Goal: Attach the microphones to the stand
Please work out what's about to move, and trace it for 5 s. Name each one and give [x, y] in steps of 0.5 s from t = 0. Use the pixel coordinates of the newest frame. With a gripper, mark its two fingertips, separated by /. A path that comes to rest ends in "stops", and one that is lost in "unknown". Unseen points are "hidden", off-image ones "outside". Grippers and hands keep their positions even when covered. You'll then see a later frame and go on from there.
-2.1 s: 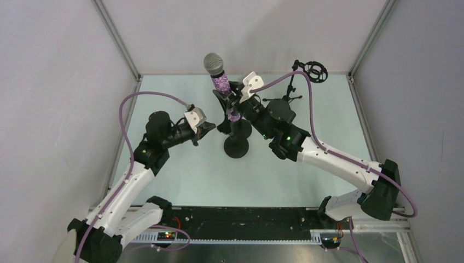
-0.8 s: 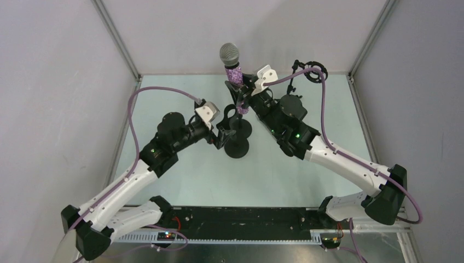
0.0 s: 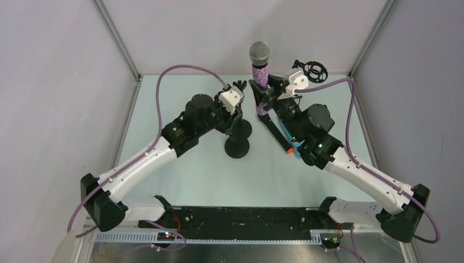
purple glitter microphone: [260, 76] [262, 78] [262, 78] [262, 78] [259, 78] [250, 78] [240, 78] [232, 82] [221, 86] [218, 87] [214, 94]
black round-base stand with ring holder: [235, 135] [223, 136] [220, 150] [221, 152] [221, 152] [221, 151] [221, 150] stops
robot's left gripper: [233, 106]/[241, 114] [227, 107]/[235, 115] [222, 120]/[230, 129] [227, 122]/[235, 130] [223, 114]/[240, 132] [195, 122]/[215, 139] [203, 129]/[221, 146] [204, 126]/[222, 142] [205, 127]/[223, 143] [212, 133]/[216, 136] [210, 131]/[217, 137]
robot's right gripper: [251, 79]/[262, 73] [253, 80]/[264, 74] [253, 80]/[264, 75] [253, 81]/[263, 75] [253, 81]/[264, 75] [240, 84]/[250, 79] [230, 82]/[241, 75] [221, 86]/[231, 79] [209, 91]/[219, 84] [208, 90]/[219, 82] [207, 97]/[217, 90]

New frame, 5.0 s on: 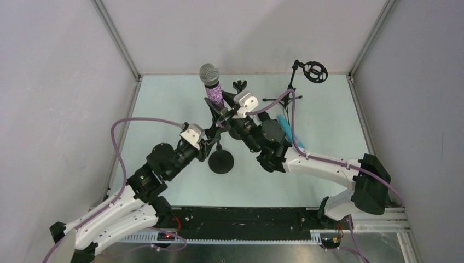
purple glitter microphone: [214, 94] [217, 93] [219, 92] [217, 94] [217, 94] [216, 94] [216, 95] [215, 95] [216, 94] [221, 86] [223, 84]
robot's left gripper: [211, 131]/[217, 136] [210, 130]/[219, 138] [208, 129]/[222, 141] [206, 127]/[225, 142] [213, 129]/[225, 139] [213, 129]/[224, 139] [208, 126]/[226, 141] [206, 125]/[225, 140] [215, 132]/[218, 135] [213, 130]/[220, 136] [209, 127]/[222, 138]
robot's right gripper: [206, 97]/[216, 89] [209, 94]/[219, 88] [210, 94]/[221, 88] [210, 96]/[220, 89] [208, 97]/[219, 90] [209, 97]/[219, 89] [207, 97]/[217, 90] [207, 98]/[217, 91] [207, 98]/[217, 90] [212, 88]/[223, 82] [213, 87]/[223, 80]

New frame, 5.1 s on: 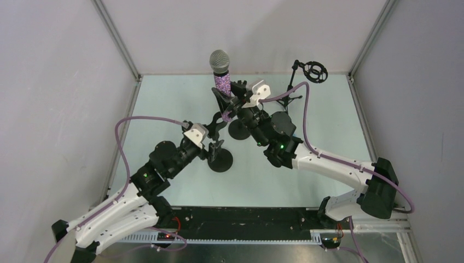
purple glitter microphone: [223, 84] [226, 86] [223, 86] [218, 88] [217, 88] [215, 88] [214, 87] [213, 86] [213, 86] [214, 95] [216, 104]
robot's left gripper: [207, 125]/[224, 139] [204, 124]/[223, 139] [202, 125]/[219, 138] [204, 126]/[222, 140] [204, 124]/[222, 139] [204, 124]/[221, 138] [205, 125]/[220, 137] [203, 123]/[222, 138] [210, 127]/[215, 131] stops
robot's right gripper: [213, 87]/[224, 80] [217, 89]/[228, 83] [212, 89]/[222, 83] [209, 90]/[219, 84] [208, 91]/[218, 84] [208, 90]/[218, 83] [206, 89]/[216, 82] [205, 89]/[215, 82] [205, 88]/[215, 81] [205, 92]/[215, 86] [209, 106]/[219, 101]

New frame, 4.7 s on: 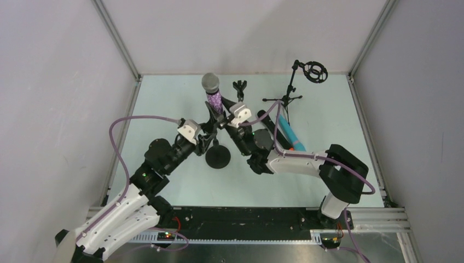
robot's left gripper: [207, 125]/[215, 131] [202, 122]/[219, 134] [202, 122]/[219, 135] [185, 114]/[207, 128] [173, 106]/[197, 119] [172, 103]/[196, 115] [169, 101]/[194, 113] [167, 101]/[192, 114] [182, 120]/[203, 134] [204, 122]/[221, 136] [211, 119]/[223, 129]
robot's right gripper: [207, 100]/[217, 94] [207, 108]/[221, 99] [207, 107]/[230, 92] [237, 119]/[254, 103] [219, 158]/[228, 146] [215, 154]/[221, 147] [216, 169]/[229, 156] [221, 170]/[234, 158] [216, 159]/[231, 145] [230, 160]/[246, 147] [232, 159]/[248, 147]

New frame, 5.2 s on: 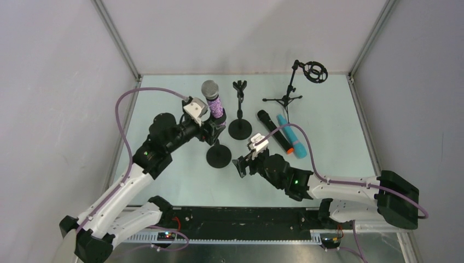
purple glitter microphone: [215, 102] [214, 102] [214, 102] [202, 96] [184, 88] [173, 88] stops
black round-base stand with ring holder: [217, 142] [217, 142] [217, 142] [205, 134] [190, 129] [185, 128] stops
robot's left gripper: [208, 111]/[225, 125] [210, 107]/[227, 122] [212, 97]/[223, 105] [205, 94]/[214, 100] [178, 84]/[188, 87] [168, 82]/[183, 86] [157, 80]/[181, 85] [149, 86]/[175, 91] [143, 95]/[171, 102] [159, 107]/[184, 120] [206, 104]/[222, 124]
robot's right gripper: [233, 160]/[248, 148] [233, 160]/[248, 149] [233, 160]/[247, 150] [233, 159]/[246, 150] [232, 159]/[250, 147] [234, 158]/[252, 145] [232, 145]/[251, 133] [236, 137]/[255, 127] [251, 123]/[272, 117] [290, 102]/[312, 107] [274, 104]/[296, 104]

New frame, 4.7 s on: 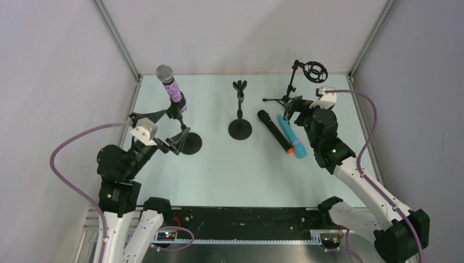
black round-base stand with spring clip: [240, 116] [240, 116] [240, 116] [240, 114] [239, 121] [238, 136] [240, 152] stops
robot's left gripper: [168, 110]/[190, 126] [211, 101]/[226, 120] [194, 101]/[213, 122] [190, 98]/[210, 117] [188, 98]/[209, 116] [189, 99]/[210, 116] [191, 100]/[211, 118] [197, 103]/[215, 123] [204, 106]/[219, 128] [216, 115]/[225, 140] [212, 117]/[222, 143]
robot's right gripper: [287, 104]/[308, 107] [259, 98]/[282, 96] [229, 82]/[248, 78] [230, 93]/[244, 88] [239, 90]/[242, 89] [238, 108]/[240, 106] [240, 131]/[242, 128] [242, 134]/[248, 125] [250, 123]/[261, 110] [264, 117]/[280, 112] [264, 129]/[281, 127]

